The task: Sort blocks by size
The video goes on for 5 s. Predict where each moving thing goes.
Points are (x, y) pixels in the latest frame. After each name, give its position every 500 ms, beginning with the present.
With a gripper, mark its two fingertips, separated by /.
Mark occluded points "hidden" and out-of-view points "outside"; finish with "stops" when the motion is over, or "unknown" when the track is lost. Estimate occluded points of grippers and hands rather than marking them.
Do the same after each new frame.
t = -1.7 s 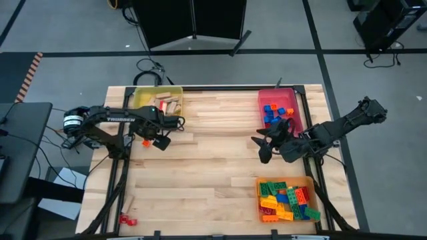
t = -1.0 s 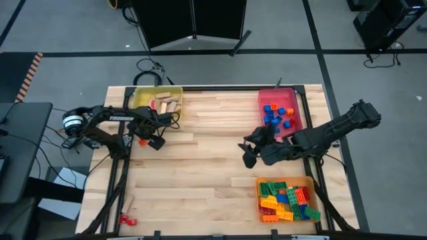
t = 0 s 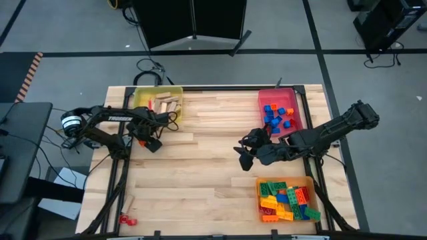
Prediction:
small orange block: (142, 142) hidden hidden (218, 131) (219, 134) (222, 138) (228, 138) (238, 132) (244, 128) hidden hidden
robot's left gripper: (140, 141)/(146, 146) (148, 141)/(152, 144) (196, 133)/(199, 135) (214, 126)/(215, 127) (226, 133)/(225, 134) (227, 137)/(226, 138) (227, 138)/(226, 139) (227, 135)/(227, 137) (226, 128)/(227, 130) (226, 131)/(227, 136) (223, 148)/(223, 151)
robot's right gripper: (234, 148)/(239, 142) (242, 150)/(246, 144) (256, 130)/(261, 124) (236, 139)/(239, 127) (225, 149)/(227, 133) (222, 148)/(224, 132) (220, 144)/(221, 133) (223, 140)/(224, 132) (255, 122)/(258, 116) (273, 107)/(279, 104) (277, 107)/(285, 105)

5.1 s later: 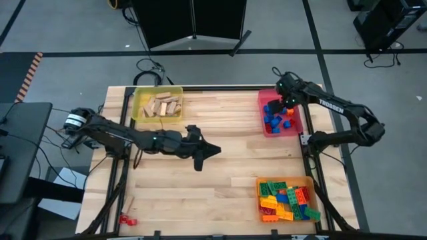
robot's left gripper: (221, 149)/(222, 151) (201, 146)/(201, 146) (196, 148)/(196, 148) (187, 142)/(193, 144) (177, 141)/(187, 142) (159, 137)/(170, 135) (153, 136)/(164, 134) (151, 136)/(161, 134) (152, 136)/(158, 134) (150, 147)/(155, 146) (155, 151)/(161, 151)
robot's right gripper: (277, 108)/(285, 105) (275, 108)/(286, 105) (269, 113)/(278, 109) (261, 115)/(270, 111) (259, 116)/(266, 110) stops

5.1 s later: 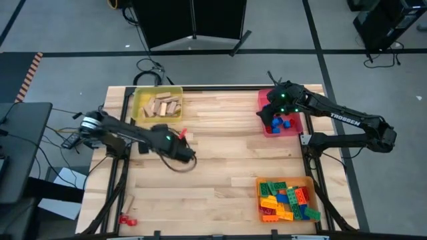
wooden block: (127, 204) (127, 204) (127, 204) (127, 204) (127, 204) (127, 204) (127, 204) (127, 204) (127, 204) (129, 209) (130, 214)
small red block: (123, 219) (123, 219) (123, 219) (123, 219) (123, 219) (123, 219) (123, 219) (123, 219) (123, 219) (123, 224) (122, 229)
robot's left gripper: (159, 144)/(164, 143) (149, 109)/(154, 109) (148, 106)/(153, 107) (146, 105)/(153, 108) (147, 110)/(156, 113) (155, 136)/(164, 139) (147, 172)/(156, 174) (135, 188)/(142, 194) (130, 192)/(137, 198) (129, 200)/(136, 205) (137, 207)/(144, 211)
robot's right gripper: (256, 115)/(263, 109) (254, 111)/(260, 107) (253, 102)/(260, 100) (253, 98)/(260, 96) (251, 102)/(257, 100) (246, 118)/(250, 113) (245, 135)/(247, 128) (245, 140)/(247, 133) stops

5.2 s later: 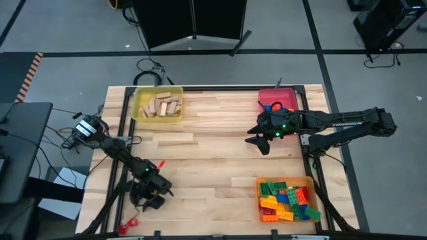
wooden block: (130, 215) (130, 215) (130, 215) (130, 215) (130, 215) (129, 213) (138, 197) (159, 164) hidden hidden hidden
robot's left gripper: (136, 207)/(144, 211) (135, 206)/(142, 211) (134, 205)/(142, 212) (131, 208)/(139, 215) (129, 210)/(134, 215) (133, 208)/(136, 211) (134, 197)/(138, 200) (159, 161)/(162, 165) (178, 93)/(181, 97) (158, 85)/(162, 87) (149, 89)/(154, 91)
robot's right gripper: (245, 141)/(247, 133) (245, 141)/(247, 133) (246, 141)/(248, 134) (245, 141)/(248, 134) (245, 141)/(248, 134) (246, 141)/(248, 134) (245, 140)/(247, 134) (243, 134)/(246, 128) (241, 123)/(245, 118) (242, 117)/(246, 114) (242, 116)/(246, 113)

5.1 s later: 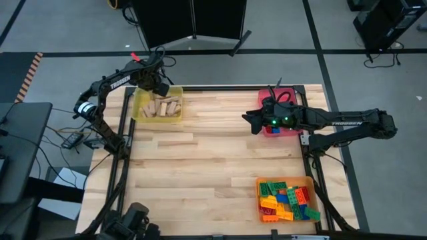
robot's left gripper: (149, 89)/(155, 91) (150, 85)/(157, 88) (153, 83)/(161, 85) (160, 126)/(168, 127) (147, 181)/(155, 183) (141, 208)/(147, 213) (143, 216)/(149, 224) (139, 212)/(143, 224) (135, 216)/(138, 229) (131, 219)/(133, 232) (131, 223)/(132, 228)
robot's right gripper: (242, 116)/(246, 113) (242, 115)/(246, 112) (243, 116)/(247, 112) (244, 127)/(247, 122) (246, 131)/(248, 126) (246, 137)/(248, 132) stops

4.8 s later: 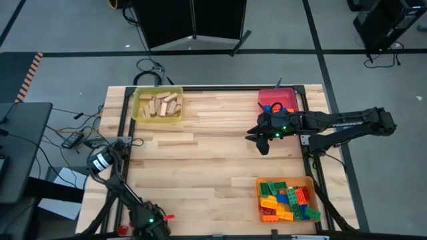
small red block: (133, 223) hidden hidden (214, 138) (223, 111) (217, 105) (214, 108) (215, 109) (215, 109) hidden hidden
robot's left gripper: (131, 221)/(133, 229) (131, 221)/(133, 225) (176, 184)/(179, 186) (218, 139)/(221, 142) (230, 112)/(230, 114) (219, 110)/(217, 111) (218, 113)/(216, 114) (218, 114)/(216, 115) (221, 111)/(219, 112) (224, 93)/(222, 97) (226, 89)/(226, 97)
robot's right gripper: (245, 138)/(247, 133) (245, 138)/(246, 133) (243, 137)/(245, 132) (244, 138)/(245, 131) (238, 129)/(239, 120) (233, 113)/(238, 102) (211, 113)/(218, 95) (205, 114)/(211, 100) (208, 111)/(212, 103) (232, 100)/(238, 93) (266, 94)/(274, 92)

